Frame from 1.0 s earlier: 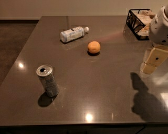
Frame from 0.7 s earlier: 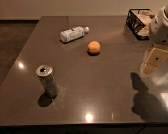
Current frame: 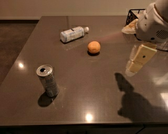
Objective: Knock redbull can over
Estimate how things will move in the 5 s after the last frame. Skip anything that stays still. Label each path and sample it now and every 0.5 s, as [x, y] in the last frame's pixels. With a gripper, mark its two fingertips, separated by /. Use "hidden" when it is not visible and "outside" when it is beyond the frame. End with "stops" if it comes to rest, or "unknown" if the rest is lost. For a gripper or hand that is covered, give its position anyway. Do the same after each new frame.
silver Red Bull can: [48, 81] [48, 81] [48, 81] [48, 81] [49, 80] [49, 79] [56, 74] [66, 67] [76, 60] [79, 63] [81, 65]
robot gripper: [128, 74]/[122, 31] [98, 82]/[90, 37] [73, 94]/[66, 50] [56, 97]/[54, 56] [47, 93]/[48, 60] [43, 86]/[45, 64] [49, 78]/[51, 63] [60, 72]/[61, 59] [70, 65]/[70, 54] [73, 69]/[73, 59] [76, 73]/[76, 63]

